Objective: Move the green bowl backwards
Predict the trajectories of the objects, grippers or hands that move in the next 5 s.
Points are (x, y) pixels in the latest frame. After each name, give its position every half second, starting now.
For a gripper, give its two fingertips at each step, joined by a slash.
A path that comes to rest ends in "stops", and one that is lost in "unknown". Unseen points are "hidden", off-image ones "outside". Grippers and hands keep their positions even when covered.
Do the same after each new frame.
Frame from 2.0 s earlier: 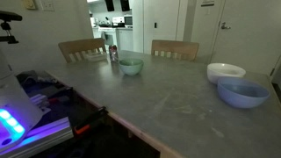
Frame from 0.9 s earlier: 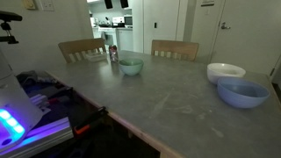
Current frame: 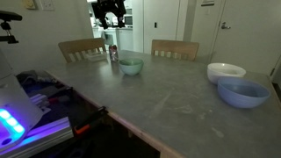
gripper: (122, 27)/(107, 29) (121, 27)/(109, 31) (120, 31)/(114, 37) (127, 35)/(123, 39) (128, 38)/(124, 39) (128, 51)/(125, 50) (124, 55)/(123, 53) (122, 56)/(124, 51) (124, 60)/(126, 54) (126, 65)/(127, 58) (128, 71)/(128, 66)

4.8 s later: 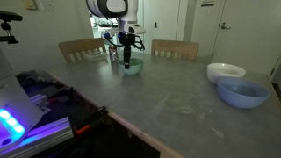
green bowl: (131, 67) (131, 67) (130, 67) (130, 65) (131, 62) (132, 59) (138, 58) (149, 58) (153, 59) (155, 58) (156, 57)
metal spoon: (122, 63) (122, 63) (121, 63) (120, 62) (121, 59) (122, 56) (129, 55) (141, 56) (145, 55) (146, 54) (148, 53)
gripper: (128, 68)/(128, 62) (129, 73)/(129, 70) (131, 70)/(131, 70) (130, 69)/(130, 68) (131, 68)/(131, 68) (130, 65)/(130, 65) (140, 63)/(140, 62) (152, 63)/(152, 62) (152, 61)/(152, 61) (151, 60)/(151, 60) (150, 59)/(150, 59)

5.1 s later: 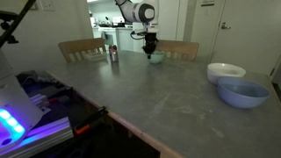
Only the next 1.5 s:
gripper: (149, 59)/(150, 59) (149, 60)/(151, 59) (148, 58)/(153, 55) (149, 51)/(153, 49)

